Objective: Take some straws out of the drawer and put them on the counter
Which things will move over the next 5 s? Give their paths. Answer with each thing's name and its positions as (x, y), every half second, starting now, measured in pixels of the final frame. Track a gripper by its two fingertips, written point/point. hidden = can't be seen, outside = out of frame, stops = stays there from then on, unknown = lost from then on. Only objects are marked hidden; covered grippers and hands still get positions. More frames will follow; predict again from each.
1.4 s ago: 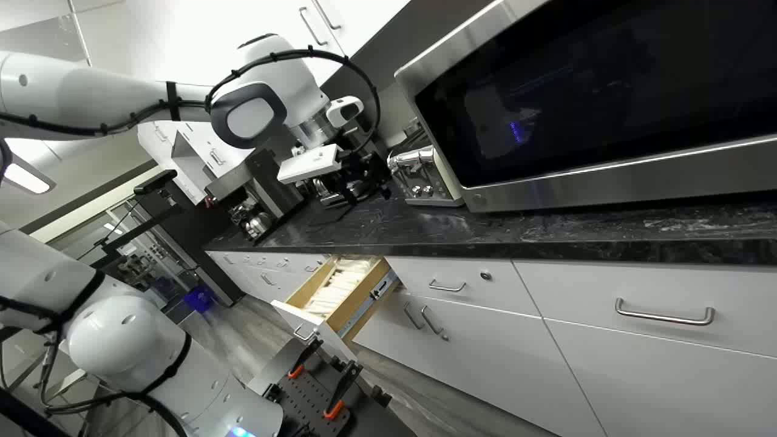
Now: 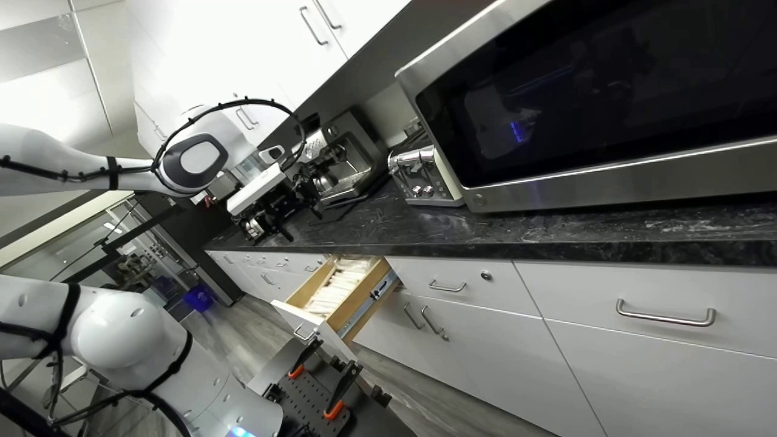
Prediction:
bundle of white wrapped straws: (339, 293) (339, 293) (339, 293) (339, 293) (339, 293) (339, 293) (339, 293) (339, 293) (338, 293) (325, 282) (315, 264)
gripper: (321, 218)/(295, 239) (318, 220)/(292, 241) (289, 232)/(269, 255) (288, 248)/(272, 271) (300, 254)/(285, 277) (317, 270)/(304, 290) (335, 289)/(327, 300) (339, 297)/(334, 305) (333, 298)/(331, 300) (318, 283)/(317, 285) (306, 268)/(305, 270)

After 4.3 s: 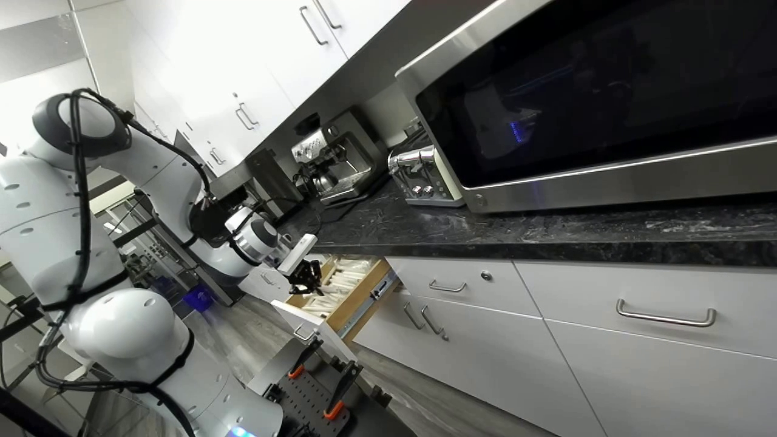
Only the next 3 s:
bundle of white wrapped straws: (331, 288) (313, 271) (323, 250) (334, 229) (346, 209) (350, 206) (357, 212)
gripper: (324, 292)/(323, 294) (305, 266)/(305, 268) (306, 260)/(306, 262) (320, 200)/(320, 201) (344, 206)/(343, 207) (349, 205)/(348, 208) (350, 197)/(345, 211)

